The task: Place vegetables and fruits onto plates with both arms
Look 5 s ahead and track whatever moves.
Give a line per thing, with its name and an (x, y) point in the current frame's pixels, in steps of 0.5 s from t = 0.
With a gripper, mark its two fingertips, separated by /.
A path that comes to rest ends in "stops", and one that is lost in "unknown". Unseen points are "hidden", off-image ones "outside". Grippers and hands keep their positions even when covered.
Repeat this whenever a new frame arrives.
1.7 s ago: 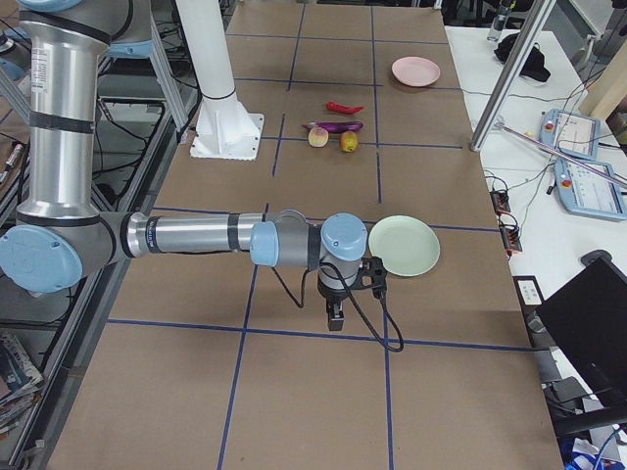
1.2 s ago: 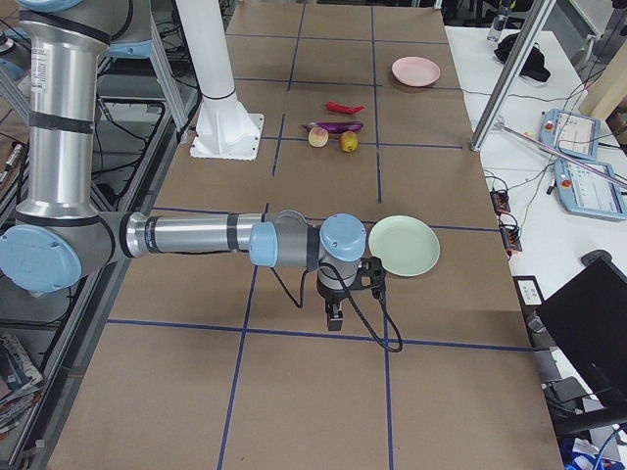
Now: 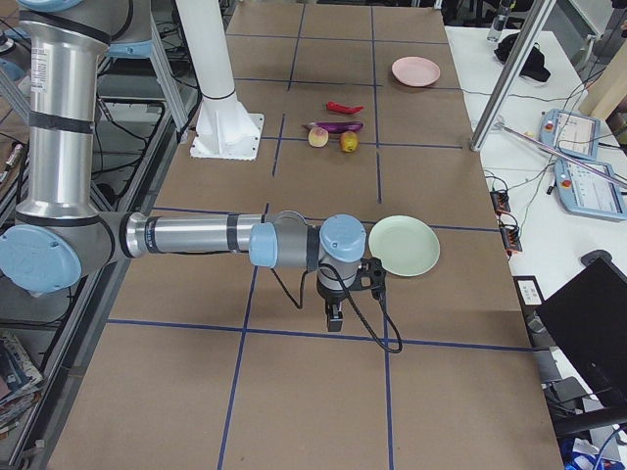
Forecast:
yellow-pink peach: (318, 137) (318, 137) (318, 137) (318, 137) (318, 137) (318, 137) (318, 137) (319, 137) (320, 136) (330, 146) (360, 180)
robot's left gripper: outside outside outside outside outside outside outside outside outside outside (346, 9)/(343, 12)
robot's right gripper: (329, 290)/(332, 324) (332, 284)/(335, 318) (358, 230)/(360, 259) (357, 153)/(354, 175) (347, 122)/(341, 140) (342, 116)/(334, 131) (330, 124)/(323, 136) (327, 131)/(319, 142) (324, 134)/(316, 146) (328, 134)/(321, 144) (353, 157)/(347, 170)

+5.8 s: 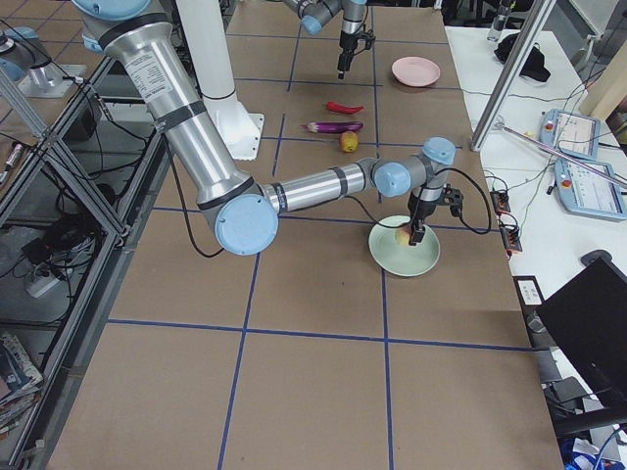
yellow-pink peach: (408, 235) (413, 245) (419, 255) stops
red chili pepper: (344, 108) (344, 108) (344, 108) (364, 91) (385, 74) (404, 61) (412, 59) (412, 62) stops
robot's left gripper: (345, 73)/(340, 80) (338, 95)/(331, 105) (334, 102)/(328, 111) (337, 104)/(336, 107) (370, 80)/(370, 83) (391, 66)/(393, 69) (404, 57)/(408, 62) (405, 51)/(412, 60) (405, 50)/(412, 59) (400, 49)/(407, 58) (398, 54)/(406, 61)
robot's right gripper: (410, 229)/(411, 244) (416, 236)/(418, 258) (414, 203)/(415, 226) (386, 164)/(382, 185) (364, 139)/(356, 157) (349, 125)/(340, 142) (346, 125)/(335, 140) (353, 126)/(341, 139) (354, 132)/(340, 143) (354, 134)/(340, 145) (358, 135)/(345, 144)

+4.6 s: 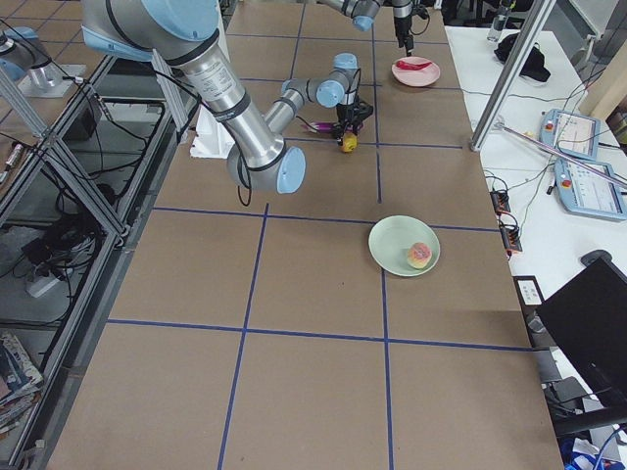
red-yellow pomegranate: (349, 141) (363, 142) (375, 163) (386, 200) (396, 237) stops
purple eggplant: (334, 127) (334, 127) (334, 127) (334, 127) (334, 127) (351, 111) (370, 94) (390, 77) (412, 61) (414, 65) (413, 72)
robot's left gripper: (400, 49)/(407, 58) (394, 59)/(403, 66) (372, 85)/(381, 90) (350, 109)/(358, 117) (332, 120)/(338, 131) (328, 124)/(332, 134) (345, 113)/(347, 118) (392, 71)/(394, 75) (408, 60)/(409, 64) (405, 60)/(408, 69) (393, 38)/(395, 45)
robot's right gripper: (354, 135)/(340, 145) (363, 134)/(350, 143) (395, 160)/(385, 172) (407, 209)/(401, 223) (403, 225)/(397, 243) (405, 220)/(399, 239) (408, 203)/(401, 223) (397, 184)/(392, 207) (377, 175)/(371, 199) (374, 172)/(369, 196) (360, 196)/(355, 221)

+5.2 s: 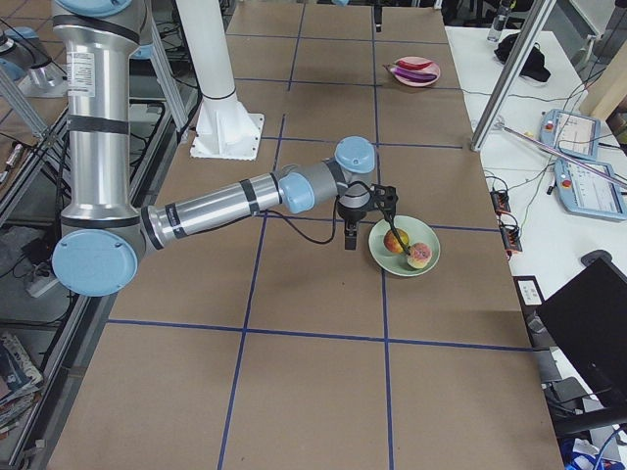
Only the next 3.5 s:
robot's left gripper: (379, 27)/(379, 34) outside/(359, 3) outside outside outside outside stops
robot's right gripper: (352, 219)/(351, 246) (345, 266)/(347, 297) (341, 276)/(343, 308) (338, 277)/(339, 310) (328, 279)/(328, 312) (319, 281)/(318, 314) (315, 279)/(314, 311) (317, 273)/(317, 305)

